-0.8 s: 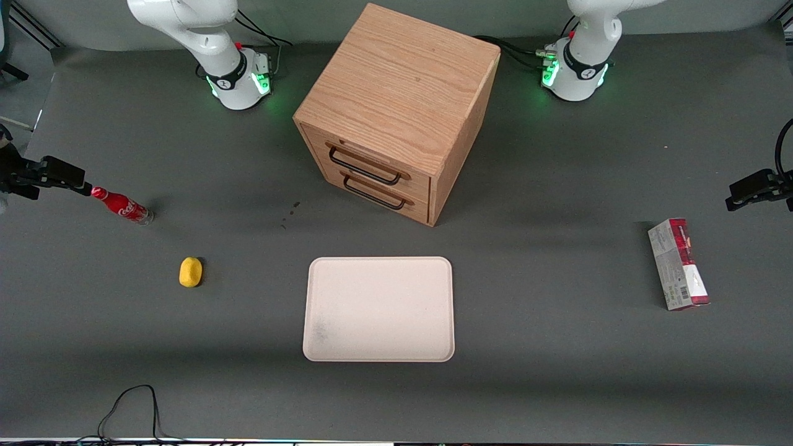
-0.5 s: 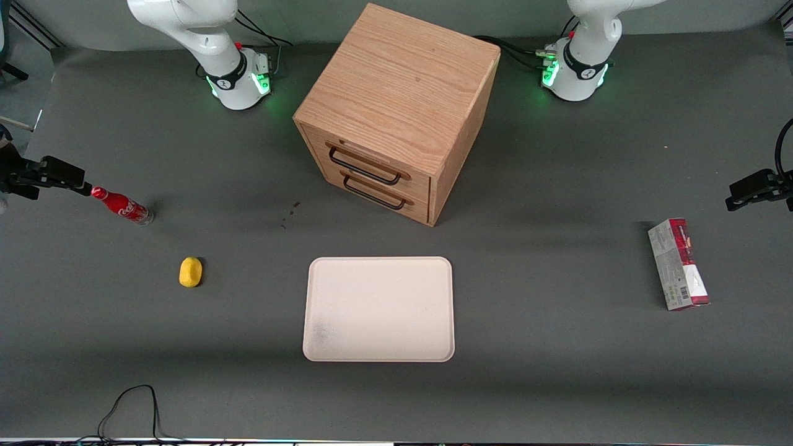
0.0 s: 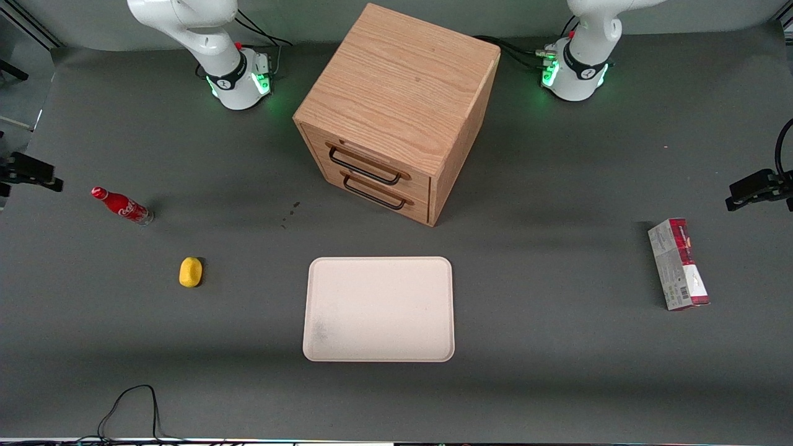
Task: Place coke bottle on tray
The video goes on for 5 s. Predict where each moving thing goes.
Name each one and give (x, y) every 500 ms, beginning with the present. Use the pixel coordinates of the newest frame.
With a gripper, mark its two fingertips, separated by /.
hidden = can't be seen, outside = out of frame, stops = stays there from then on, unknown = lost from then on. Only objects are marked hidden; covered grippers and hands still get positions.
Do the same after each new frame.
red coke bottle: (125, 207) (125, 207) (125, 207) (125, 207) (125, 207) (125, 207) (108, 202) (85, 196) (61, 190) (72, 213) (97, 248)
gripper: (12, 192)/(60, 187) outside/(16, 160) (3, 149)/(46, 144) (30, 177)/(70, 171) (67, 196)/(102, 191) (80, 197)/(115, 192) (92, 197)/(112, 194) (97, 196)/(109, 194) (37, 184)/(51, 181) outside (24, 227)/(43, 220)

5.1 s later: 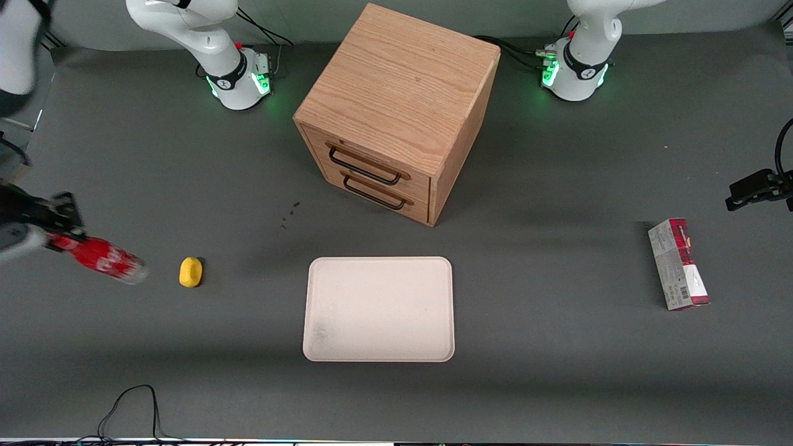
red coke bottle: (104, 258) (240, 258) (278, 275) (300, 314) (314, 326) stops
gripper: (70, 247)/(88, 239) (213, 248)/(229, 242) (254, 266)/(269, 260) (281, 311)/(295, 306) (295, 320)/(308, 315) (291, 324)/(316, 314) (236, 283)/(280, 267) (132, 225)/(185, 217) (65, 198)/(115, 196) (46, 189)/(95, 189) (43, 181)/(92, 182)

